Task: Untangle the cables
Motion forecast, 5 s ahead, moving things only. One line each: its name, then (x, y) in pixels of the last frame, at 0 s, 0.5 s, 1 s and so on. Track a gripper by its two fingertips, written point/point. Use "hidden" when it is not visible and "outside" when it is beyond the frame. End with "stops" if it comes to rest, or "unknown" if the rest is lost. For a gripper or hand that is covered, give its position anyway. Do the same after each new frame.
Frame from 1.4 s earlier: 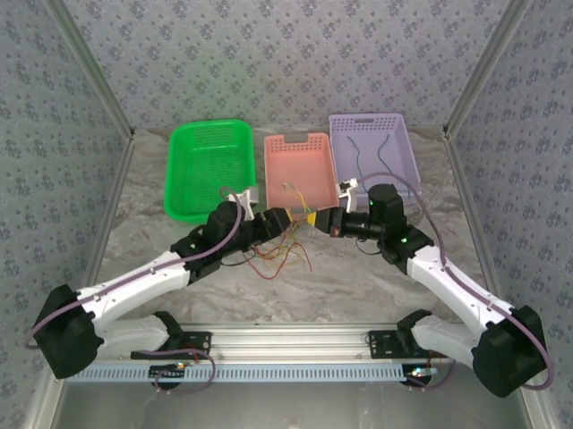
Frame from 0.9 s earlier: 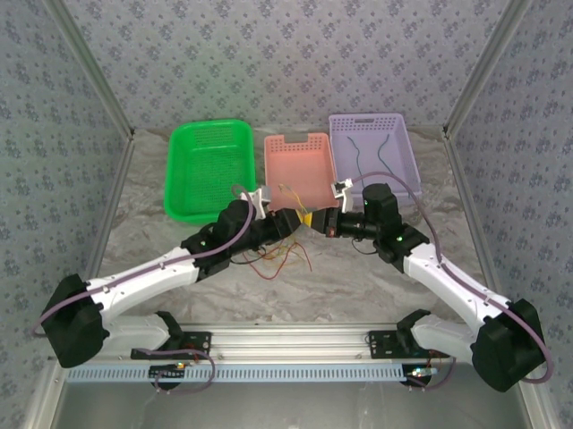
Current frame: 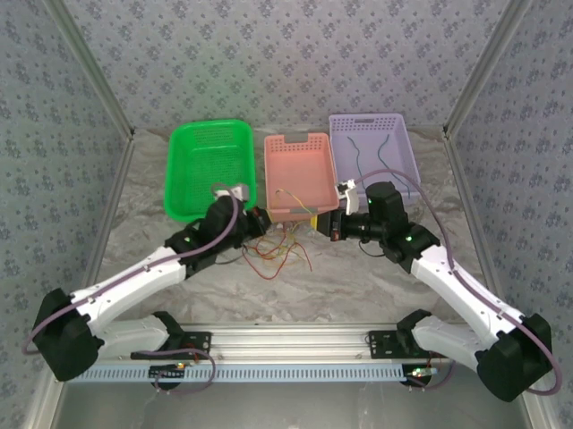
yellow cable: (300, 207) (282, 203) (263, 198) (248, 191) (257, 190) (274, 196) (262, 184) (256, 179) (247, 170) (230, 148) (245, 150)
robot's left gripper: (269, 216)/(269, 216) (230, 177)/(230, 177) (223, 174)/(223, 174) (215, 176)/(215, 176) (201, 161)/(223, 158) (238, 209)/(253, 194) (260, 194)/(269, 178) (266, 168)/(266, 168) (261, 175)/(261, 175) (218, 146)/(218, 146) (274, 136)/(274, 136)
robot's right gripper: (312, 221)/(313, 221) (331, 224)/(331, 224) (325, 222)/(326, 221) (308, 240)/(308, 240) (315, 233)/(316, 233) (309, 219)/(310, 219) (293, 224)/(293, 224) (273, 233)/(273, 232) (261, 246)/(267, 240) (286, 237)/(301, 226) (311, 227)/(326, 222)

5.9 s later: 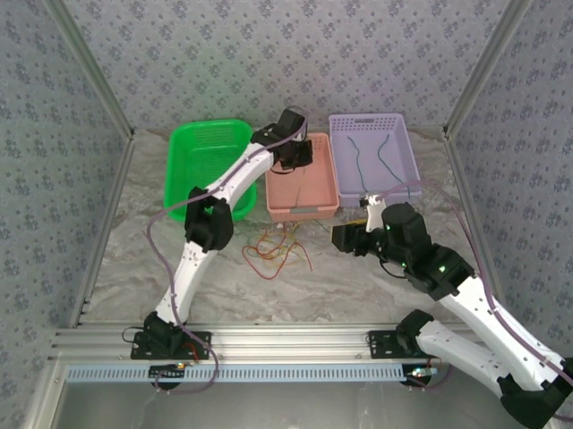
long red cable: (276, 257) (276, 257) (276, 257) (276, 257) (276, 257) (272, 251) (267, 243) (266, 238) (267, 233) (270, 221) (275, 211)
short red cable: (272, 245) (272, 245) (272, 245) (272, 245) (272, 245) (278, 246) (284, 248) (288, 248) (290, 248) stops
looped yellow cable: (284, 245) (284, 245) (284, 245) (284, 245) (284, 245) (288, 248) (294, 253) stops
robot's left gripper: (307, 160)/(307, 160) (300, 169)/(313, 163) (277, 145)/(295, 139) (237, 270)/(252, 265) (247, 271)/(258, 266) (256, 261)/(256, 261) (241, 239)/(241, 239) (241, 224)/(241, 224) (245, 225)/(245, 225) (250, 200)/(250, 200) (256, 193)/(256, 193)
robot's right gripper: (332, 229)/(347, 226) (338, 227)/(354, 225) (342, 230)/(357, 230) (309, 263)/(324, 260) (298, 255)/(315, 253) (287, 239)/(295, 239) (314, 221)/(321, 222) (314, 228)/(331, 225) (291, 252)/(305, 248) (296, 221)/(313, 223) (275, 192)/(280, 207)

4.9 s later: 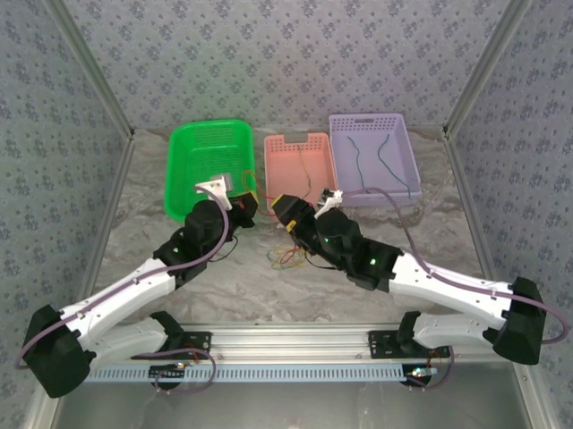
long red cable: (273, 211) (281, 210) (298, 207) (315, 198) (303, 186) (293, 177) (288, 175) (283, 174) (273, 169) (253, 158) (230, 146)
robot's left gripper: (253, 193)/(253, 193) (261, 194)/(261, 194) (273, 203)/(273, 203) (316, 194)/(316, 194) (297, 195)/(297, 195) (268, 170)/(268, 170) (264, 171)/(264, 171) (265, 172)/(265, 172) (244, 139)/(244, 139) (248, 134)/(248, 134) (209, 129)/(209, 129)
robot's right gripper: (275, 201)/(284, 214) (279, 185)/(279, 196) (304, 173)/(304, 174) (301, 115)/(301, 115) (327, 116)/(343, 122) (324, 216)/(342, 217) (311, 219)/(329, 217) (310, 214)/(327, 213) (305, 227)/(306, 227) (264, 250)/(264, 249) (270, 239)/(284, 228)

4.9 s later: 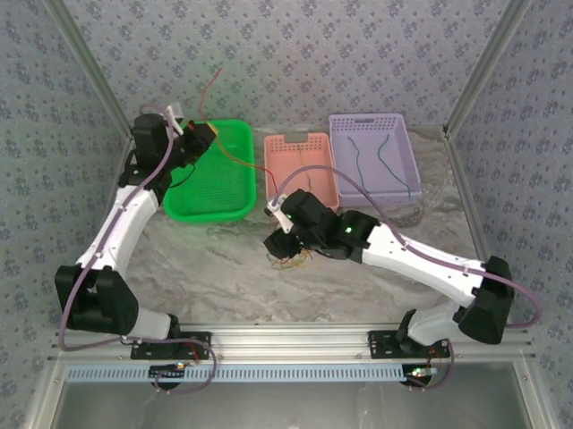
long red cable: (235, 149) (208, 141) (206, 157) (208, 169) (207, 176) stops
short red cable: (294, 249) (294, 249) (294, 249) (294, 249) (294, 249) (294, 249) (294, 249) (294, 249) (289, 244) (265, 217) (252, 201)
robot's left gripper: (215, 131)/(215, 131) (183, 114)/(183, 114) (182, 134)/(182, 134) (194, 156)/(194, 156) (196, 175)/(201, 174) (192, 144)/(215, 140) (260, 225)/(276, 228) (274, 249)/(291, 259) (286, 250)/(286, 250) (259, 210)/(259, 210) (243, 199)/(243, 199)
robot's right gripper: (269, 241)/(282, 230) (312, 235)/(329, 224) (297, 220)/(313, 212) (296, 220)/(312, 213) (294, 220)/(310, 213) (305, 228)/(322, 226) (313, 239)/(326, 242) (314, 242)/(320, 243) (320, 241)/(320, 241) (323, 244)/(324, 244) (320, 229)/(332, 232)

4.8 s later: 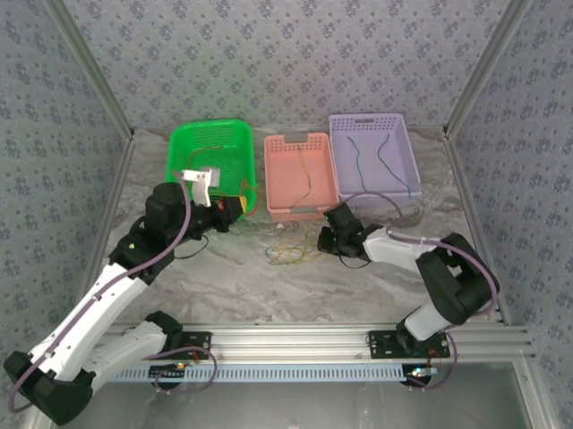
short red cable: (251, 200) (254, 204) (259, 215) (262, 219) (275, 202) (289, 183) (296, 184) (299, 191) (319, 192) (314, 185) (295, 177)
robot's left gripper: (244, 200)/(244, 200) (249, 204)/(249, 204) (252, 211)/(252, 211) (255, 215)/(255, 215) (259, 228)/(259, 228) (222, 220)/(228, 216) (273, 212)/(288, 214) (283, 221)/(296, 223) (296, 240)/(296, 240) (314, 244)/(314, 244) (302, 240)/(302, 240)
robot's right gripper: (322, 242)/(326, 243) (323, 215)/(338, 221) (282, 202)/(291, 217) (266, 204)/(268, 210) (280, 192)/(280, 193) (296, 164)/(297, 164) (305, 177)/(306, 177) (305, 180)/(306, 180) (327, 170)/(327, 170) (315, 153)/(316, 153) (304, 147)/(304, 148)

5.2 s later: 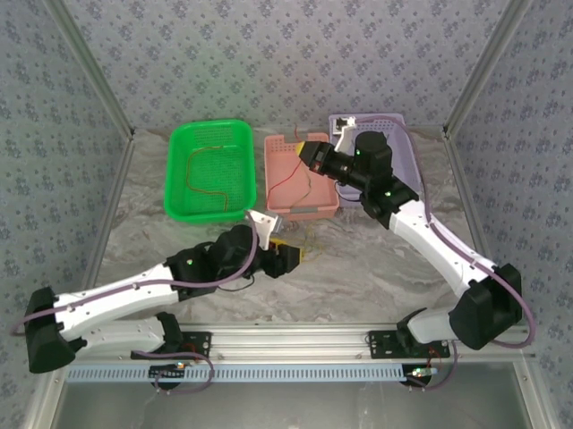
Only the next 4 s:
short red cable: (286, 173) (271, 193) (258, 207) (252, 208) (233, 195) (225, 183) (229, 177) stops
robot's left gripper: (286, 244)/(300, 250) (219, 207)/(239, 213) (252, 204)/(272, 212) (263, 209)/(263, 209) (235, 191)/(235, 191) (214, 164)/(214, 164) (209, 172)/(225, 171) (222, 156)/(246, 156) (246, 258)/(268, 252)
robot's right gripper: (297, 147)/(298, 147) (276, 163)/(277, 163) (261, 180)/(262, 180) (255, 180)/(255, 180) (289, 177)/(304, 178) (272, 191)/(290, 184) (244, 179)/(264, 171) (316, 218)/(334, 221) (330, 228)/(344, 234)

